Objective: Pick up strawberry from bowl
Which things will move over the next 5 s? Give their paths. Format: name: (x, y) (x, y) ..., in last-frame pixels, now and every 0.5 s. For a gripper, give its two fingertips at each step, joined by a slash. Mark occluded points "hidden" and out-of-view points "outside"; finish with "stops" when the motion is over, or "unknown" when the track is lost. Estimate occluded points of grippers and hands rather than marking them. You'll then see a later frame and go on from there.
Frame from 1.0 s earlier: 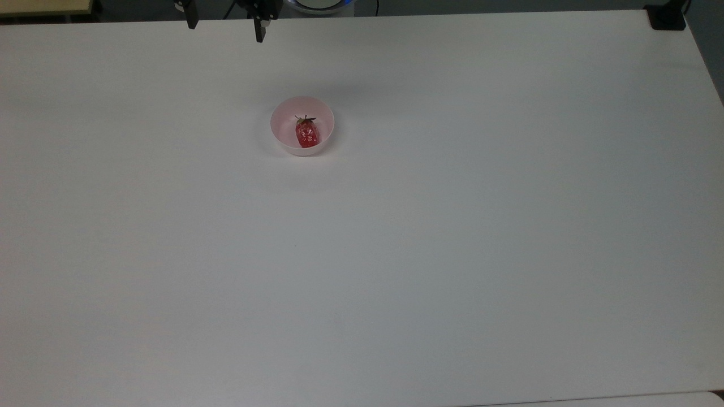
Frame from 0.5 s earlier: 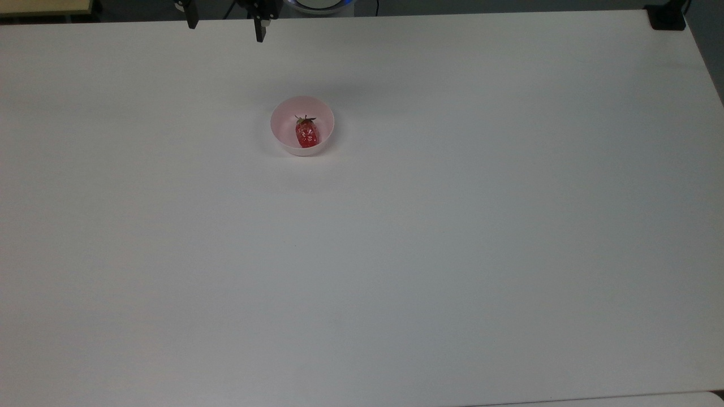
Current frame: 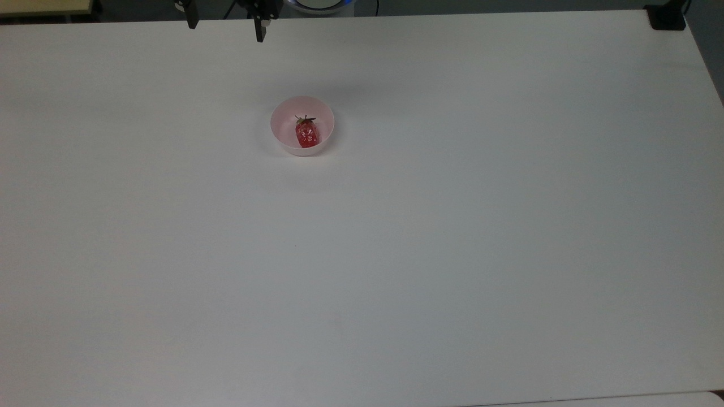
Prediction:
black robot gripper: (192, 27)/(260, 41) (209, 36)/(272, 39) (237, 67)/(288, 67) (272, 109)/(307, 111) (279, 129)/(312, 131) (287, 139)/(319, 140) (291, 141)/(316, 141) (287, 137)/(313, 139) (287, 136)/(313, 138) (295, 134)/(317, 136) (298, 133)/(321, 136)

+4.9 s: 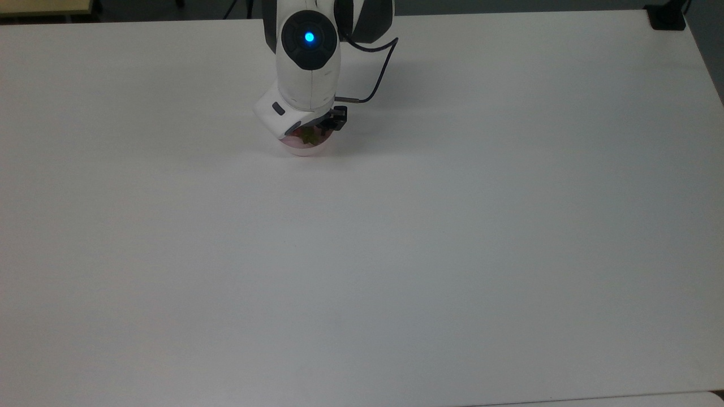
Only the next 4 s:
red strawberry: (309, 132) (308, 132) (299, 128) (239, 121) (171, 123) (164, 139) stops
black robot gripper: (299, 133)/(321, 136) (296, 133)/(319, 135) (286, 128)/(310, 130) (225, 121)/(252, 123) (159, 123)/(186, 123) (148, 142)/(183, 142) (142, 95)/(193, 104) (138, 63)/(199, 78) outside

